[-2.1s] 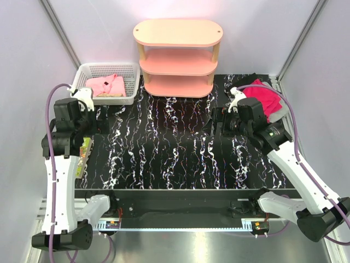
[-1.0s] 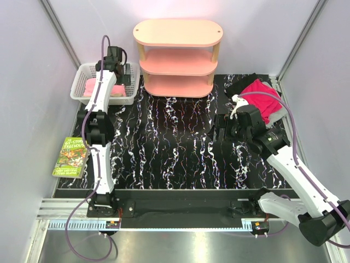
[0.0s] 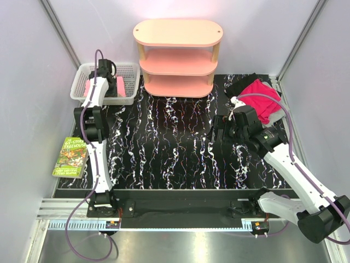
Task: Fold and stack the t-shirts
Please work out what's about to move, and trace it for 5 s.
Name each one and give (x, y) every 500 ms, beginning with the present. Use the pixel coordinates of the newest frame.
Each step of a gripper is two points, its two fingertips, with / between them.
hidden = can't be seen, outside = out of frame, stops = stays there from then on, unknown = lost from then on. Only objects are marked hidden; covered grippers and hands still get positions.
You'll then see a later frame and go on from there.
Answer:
tan t-shirt: (108, 91) (112, 94) (128, 84) (132, 87) (138, 92) (173, 147) (171, 153) stops
white plastic basket: (106, 83) (107, 85) (119, 102) (122, 104) (122, 104) (122, 104) (122, 104) (119, 101) (112, 93) stops
pink t-shirt: (106, 86) (111, 88) (131, 101) (136, 103) (136, 103) (136, 103) (136, 103) (134, 101) (127, 93) stops
robot's left gripper: (107, 98)/(112, 98) (112, 98)/(112, 98) (106, 54)/(106, 54) (109, 75)/(109, 75) (134, 67)/(134, 67) (158, 103)/(158, 103) (146, 126)/(159, 135) (135, 130)/(149, 135) (112, 117)/(127, 118) (77, 128)/(93, 124) (83, 128)/(100, 126)
robot's right gripper: (207, 136)/(225, 137) (207, 137)/(224, 138) (206, 142)/(223, 142) (209, 142)/(225, 142) (208, 144)/(225, 144) (209, 143)/(225, 143) (209, 143)/(225, 143) (208, 143)/(225, 143) (208, 143)/(225, 143) (200, 148)/(216, 148) (152, 168)/(166, 156)

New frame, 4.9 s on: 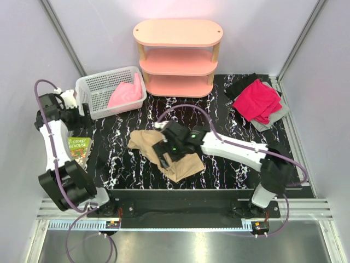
tan t-shirt: (168, 152) (168, 152) (168, 152) (170, 151) (172, 151) (172, 151) (167, 152) (160, 151) (158, 136) (157, 124) (162, 129)
robot's left gripper: (76, 126)/(93, 124) (100, 127)/(114, 125) (97, 110)/(111, 107) (97, 116)/(111, 114) (97, 124)/(113, 125) (98, 125)/(114, 126) (100, 130)/(115, 131) (105, 129)/(121, 131) (120, 130)/(135, 134) stops
robot's right gripper: (162, 165)/(177, 155) (147, 172)/(158, 157) (143, 166)/(154, 150) (144, 163)/(154, 149) (147, 146)/(149, 143) (148, 152)/(154, 144) (148, 144)/(148, 144) (137, 111)/(137, 111) (149, 102)/(149, 102) (157, 61)/(157, 61) (172, 68)/(172, 68)

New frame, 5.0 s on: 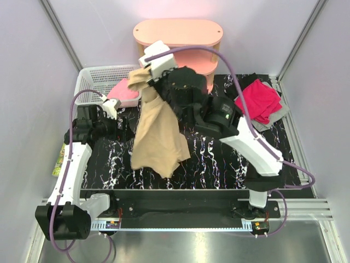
tan t-shirt: (157, 130) (205, 111) (212, 120) (213, 118) (214, 118) (214, 118) (214, 118) (213, 118) (205, 112) (177, 123) (174, 129)
robot's left gripper: (119, 131)/(134, 135) (148, 143)/(158, 155) (180, 157)/(184, 174) (196, 146)/(202, 162) (210, 140)/(218, 155) (210, 153)/(217, 168) (209, 158)/(216, 172) (212, 162)/(212, 162) (184, 141)/(184, 141) (142, 126)/(142, 126) (124, 119)/(124, 119)
robot's right gripper: (161, 71)/(161, 71) (215, 62)/(215, 62) (209, 74)/(209, 74) (218, 75)/(218, 75) (218, 80)/(219, 80) (220, 80)/(220, 80) (219, 81)/(219, 81) (219, 81)/(219, 81) (223, 81)/(223, 81) (234, 91)/(234, 91) (241, 95)/(242, 95)

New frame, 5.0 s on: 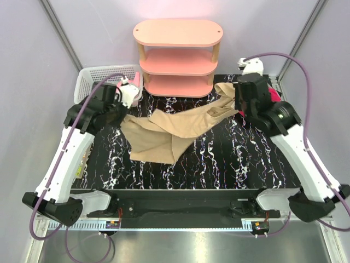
tan t-shirt: (174, 129) (162, 133) (137, 154) (141, 155) (141, 155) (141, 155) (141, 155) (141, 155) (143, 148) (151, 111) (154, 142)
robot's left gripper: (122, 117)/(122, 117) (102, 108)/(102, 108) (104, 109)/(104, 109) (104, 110)/(104, 110) (105, 111)/(105, 111) (106, 112)/(106, 112) (106, 113)/(106, 113) (106, 113)/(106, 113) (107, 114)/(107, 114) (92, 81)/(92, 81) (86, 111)/(86, 111)
robot's right gripper: (242, 96)/(242, 96) (232, 140)/(237, 140) (211, 137)/(220, 137) (189, 154)/(196, 154) (187, 171)/(194, 171) (194, 167)/(200, 166) (200, 161)/(206, 161) (197, 163)/(202, 163) (197, 163)/(197, 163) (206, 108)/(206, 108) (231, 140)/(231, 140)

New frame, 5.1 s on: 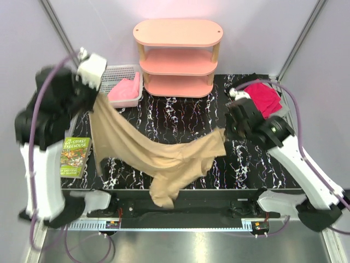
tan t-shirt: (154, 152) (159, 145) (187, 152) (163, 169) (165, 168) stops
robot's left gripper: (92, 91)/(92, 91) (84, 99)/(84, 99) (74, 100)/(74, 100) (107, 118)/(107, 118) (120, 121)/(120, 121) (117, 120)/(117, 120) (117, 119)/(117, 119) (117, 119)/(117, 119) (116, 118)/(116, 118) (116, 120)/(116, 120) (114, 121)/(114, 121)
robot's right gripper: (227, 132)/(227, 132) (240, 138)/(240, 138) (266, 138)/(266, 138) (233, 153)/(233, 153) (228, 147)/(235, 148) (224, 145)/(237, 149) (218, 156)/(229, 161) (219, 161)/(230, 166) (220, 160)/(228, 163) (221, 154)/(232, 159) (224, 159)/(235, 164)

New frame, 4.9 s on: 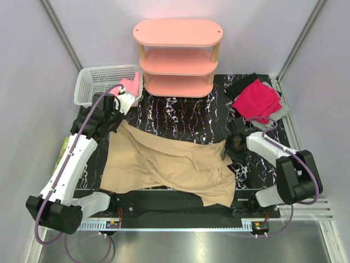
tan t-shirt: (166, 167) (166, 167) (166, 165) (170, 163) (180, 162) (181, 160) (178, 148) (179, 142) (180, 149) (182, 154) (182, 154)
robot's left gripper: (114, 121)/(114, 121) (113, 121)/(113, 121) (112, 121)/(112, 121) (104, 112)/(104, 112) (73, 118)/(73, 118) (98, 132)/(98, 132) (111, 106)/(111, 106) (108, 121)/(108, 121) (106, 130)/(116, 135) (102, 114)/(117, 121) (125, 126)/(134, 131)
robot's right gripper: (224, 159)/(234, 163) (227, 157)/(233, 159) (226, 156)/(226, 156) (239, 116)/(239, 116) (285, 105)/(285, 105) (260, 114)/(260, 114) (247, 86)/(247, 86) (243, 108)/(243, 108) (233, 147)/(240, 150) (228, 127)/(233, 131) (220, 134)/(224, 137)

